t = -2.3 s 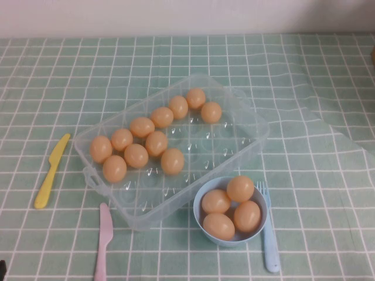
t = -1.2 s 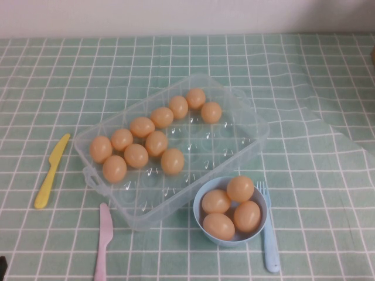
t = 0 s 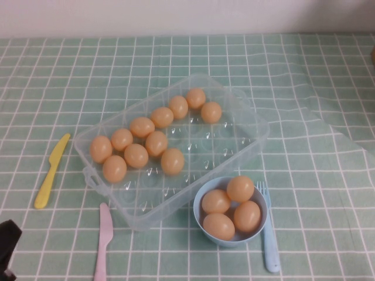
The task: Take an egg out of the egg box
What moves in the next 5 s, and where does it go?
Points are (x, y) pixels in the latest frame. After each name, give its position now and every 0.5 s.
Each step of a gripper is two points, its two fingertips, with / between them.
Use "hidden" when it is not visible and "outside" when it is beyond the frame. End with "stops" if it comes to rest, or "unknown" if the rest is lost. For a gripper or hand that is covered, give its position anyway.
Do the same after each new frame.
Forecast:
robot's left gripper: outside (38, 193)/(38, 193) (94, 164)/(94, 164) (126, 164)/(126, 164) (111, 152)/(132, 163) (108, 151)/(127, 165) (110, 155)/(130, 167) (104, 152)/(127, 167) (106, 158)/(128, 172) (109, 162)/(127, 173) (107, 155)/(123, 165)

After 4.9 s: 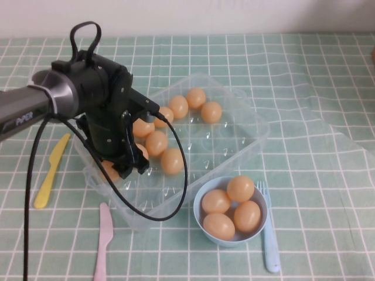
brown egg: (111, 168) (127, 153) (213, 187) (214, 205) (214, 207) (211, 207) (209, 207) stops
robot's left gripper: (109, 160)/(125, 170) (126, 141)/(143, 154) (213, 174)/(232, 187) (213, 195)/(232, 206) (211, 195)/(235, 209) (206, 173)/(233, 191) (199, 140)/(207, 145) (143, 150)/(144, 150) (120, 190)/(120, 190) (65, 194)/(65, 194) outside

